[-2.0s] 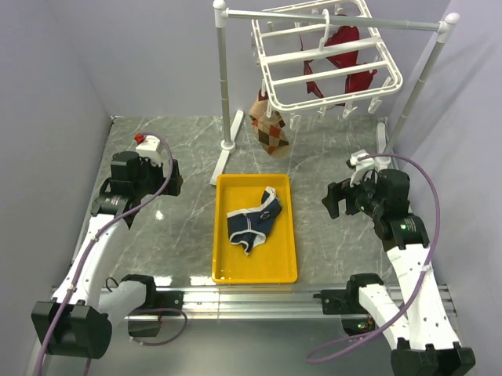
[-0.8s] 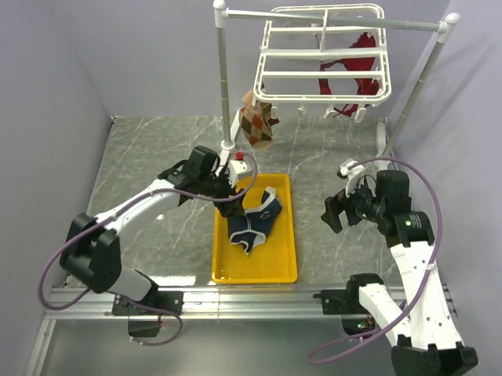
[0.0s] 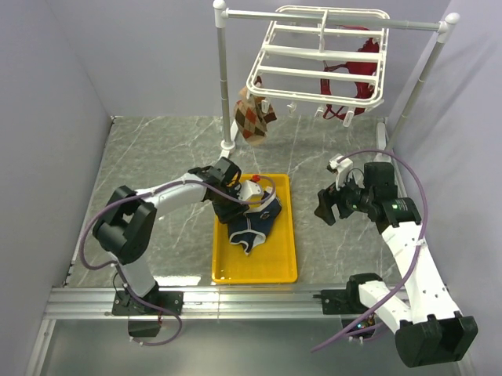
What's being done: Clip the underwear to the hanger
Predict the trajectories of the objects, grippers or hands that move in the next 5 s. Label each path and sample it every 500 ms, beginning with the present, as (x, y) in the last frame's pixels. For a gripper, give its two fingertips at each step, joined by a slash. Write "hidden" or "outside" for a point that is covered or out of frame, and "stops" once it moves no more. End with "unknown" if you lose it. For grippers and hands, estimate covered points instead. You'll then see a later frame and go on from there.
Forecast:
brown argyle garment: (253, 114) (253, 113) (255, 112) (255, 115) (256, 118) (258, 119) (260, 121) (266, 124) stops
dark red garment: (355, 74) (355, 74) (355, 74) (355, 74) (353, 74) (351, 73) (347, 72) (348, 67) (343, 67) stops
robot's left gripper: (228, 212)/(232, 223) (231, 215)/(231, 215) (232, 187)/(236, 196) (220, 118)/(233, 136) (242, 103)/(251, 120) (266, 104)/(269, 116) (273, 101)/(277, 110) (270, 112)/(278, 122) (273, 118)/(286, 130) (287, 123)/(303, 135) (298, 116)/(300, 118)
robot's right gripper: (315, 212)/(332, 198) (313, 204)/(331, 191) (310, 193)/(328, 181) (311, 177)/(329, 167) (319, 172)/(339, 160) (314, 171)/(332, 160) (312, 161)/(330, 151) (313, 153)/(331, 143) (314, 142)/(329, 133) (315, 140)/(330, 132) (317, 140)/(332, 132)

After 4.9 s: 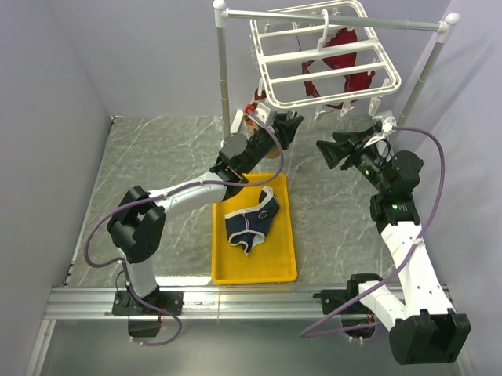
white clip hanger: (322, 55) (322, 59) (318, 57) (315, 57) (315, 57) (314, 56) (318, 57) (317, 57) (317, 57) (318, 56) (311, 55)
brown argyle garment: (264, 126) (265, 128) (263, 130) (260, 133) (262, 133) (261, 131) (262, 132) (263, 131) (263, 129) (261, 130) (255, 131)
dark red garment: (342, 65) (344, 71) (338, 66) (334, 66) (334, 65) (331, 64) (337, 64) (334, 65) (335, 66) (337, 64) (326, 64)
robot's left gripper: (298, 114)/(302, 117) (291, 121)/(294, 124) (292, 125)/(295, 128) (293, 126)/(296, 129) (293, 126)/(296, 129) (294, 127)/(297, 130) (282, 132)/(295, 147) (256, 127)/(270, 145) (278, 120)/(290, 133) (284, 123)/(287, 126) (283, 123)/(286, 125)
robot's right gripper: (318, 140)/(333, 133) (310, 140)/(321, 130) (304, 122)/(310, 118) (291, 122)/(300, 121) (286, 123)/(293, 121) (285, 118)/(289, 117) (286, 118)/(290, 117) (284, 116)/(287, 116) stops

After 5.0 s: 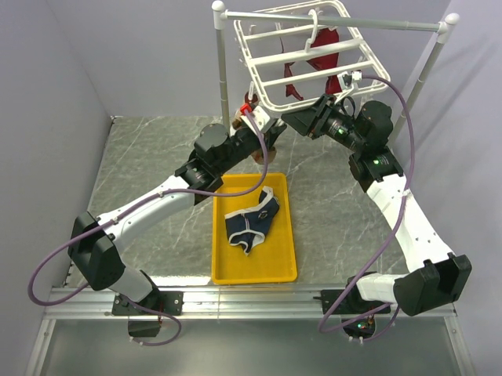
dark red garment: (325, 63) (338, 64) (330, 64) stops
robot's left gripper: (283, 123)/(286, 125) (276, 123)/(289, 138) (233, 157)/(243, 172) (225, 197)/(234, 206) (226, 210)/(233, 220) (227, 214)/(232, 221) (236, 206)/(236, 206) (238, 188)/(241, 198) (230, 205)/(240, 213) (232, 211)/(232, 211) (227, 196)/(227, 196)

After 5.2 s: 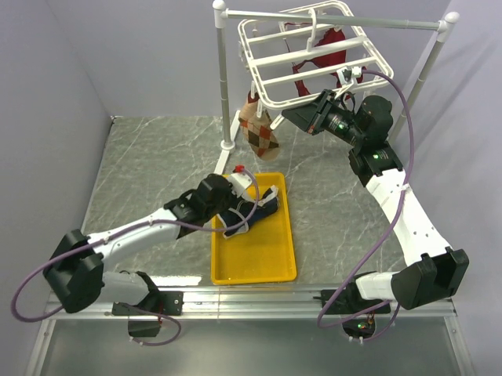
navy underwear with white trim: (247, 212) (245, 193) (243, 172) (251, 159) (257, 153) (256, 150) (257, 148) (256, 145) stops
white clip hanger: (314, 55) (312, 56) (310, 56) (308, 55) (306, 54) (304, 54) (302, 54) (302, 54) (301, 53) (300, 52) (297, 51)
brown argyle garment: (258, 128) (258, 126) (257, 124) (256, 122) (257, 119) (255, 118) (255, 117) (254, 116) (254, 116) hidden hidden
dark red garment: (333, 64) (329, 65) (324, 66) (322, 67) (319, 66) (316, 66) (315, 66) (314, 66) (313, 66) stops
robot's left gripper: (229, 193)/(229, 193) (232, 161)/(232, 161) (237, 139)/(237, 139) (248, 125)/(248, 125) (254, 119)/(254, 119) (256, 116)/(256, 116) (258, 111)/(258, 111) (259, 110)/(259, 110) (262, 106)/(262, 106) stops
robot's right gripper: (284, 111)/(285, 111) (283, 109)/(284, 109) (282, 104)/(283, 104) (282, 103)/(283, 103) (282, 102)/(283, 103) (281, 101)/(281, 102) stops

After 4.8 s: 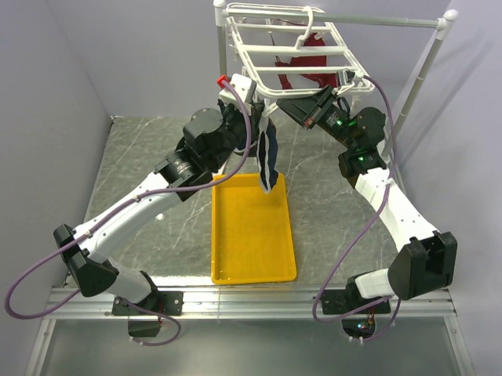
navy underwear with white trim: (257, 142) (260, 142) (254, 151) (260, 151) (258, 149) (263, 150) (261, 151) (270, 151) (263, 147) (265, 148) (261, 145)
brown argyle garment: hidden (244, 124) hidden (248, 125) (240, 121) (242, 121) (239, 121) (245, 122) (239, 118) stops
dark red garment: (311, 65) (307, 63) (314, 57) (325, 66) (329, 68) (335, 67) (324, 64) (330, 62) (330, 64) (322, 64) (324, 64)
robot's left gripper: (263, 105)/(263, 105) (261, 108)/(261, 108) (259, 114)/(259, 114) (258, 120)/(258, 120) (254, 120)/(254, 120) (256, 124)/(256, 124) (258, 127)/(259, 127) (258, 128)/(258, 129) (244, 132)/(257, 137) (257, 117)/(269, 126) (272, 122)/(285, 133)
robot's right gripper: (278, 100)/(278, 101) (277, 99)/(278, 103) (277, 111)/(281, 117) (282, 147)/(291, 141) (292, 144)/(304, 136) (293, 120)/(304, 114) (286, 114)/(297, 109) (283, 104)/(288, 102) (282, 103)/(284, 102) (282, 101)/(284, 101) (283, 98)/(286, 99)

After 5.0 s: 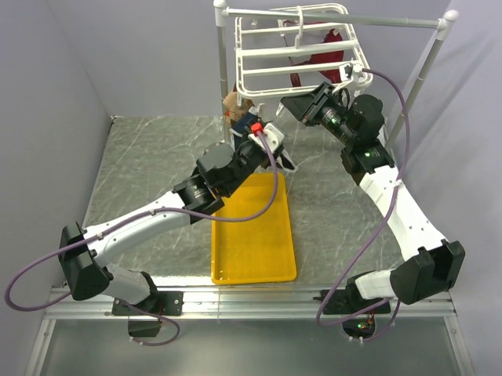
navy underwear with white trim: (260, 145) (256, 146) (256, 146) (256, 145) (255, 144) (251, 143) (247, 145) (249, 146) (247, 144) (250, 151) (256, 153)
white clip hanger: (301, 52) (298, 50) (298, 50) (300, 50) (296, 49) (292, 49) (289, 50) (287, 49) stops
brown argyle garment: (237, 116) (233, 114) (234, 115) (236, 116) (233, 118) (232, 115) (229, 118) stops
dark red garment: (324, 63) (321, 61) (321, 60) (323, 59) (318, 58) (322, 59) (318, 59) (313, 58) (307, 54) (309, 50) (306, 56)
robot's left gripper: (272, 122)/(284, 133) (270, 116)/(283, 128) (275, 111)/(286, 122) (279, 108)/(283, 111) (276, 112)/(280, 115) (269, 112)/(273, 115) (266, 112)/(269, 115) (265, 107)/(269, 111) (264, 110)/(267, 114) (265, 112)/(268, 115) (270, 116)/(273, 120)
robot's right gripper: (283, 98)/(285, 99) (281, 100)/(284, 101) (281, 100)/(284, 101) (282, 98)/(285, 99) (276, 97)/(287, 102) (280, 101)/(290, 105) (277, 105)/(284, 109) (273, 100)/(280, 103) (269, 101)/(274, 102) (270, 100)/(274, 103) (278, 109)/(282, 113)

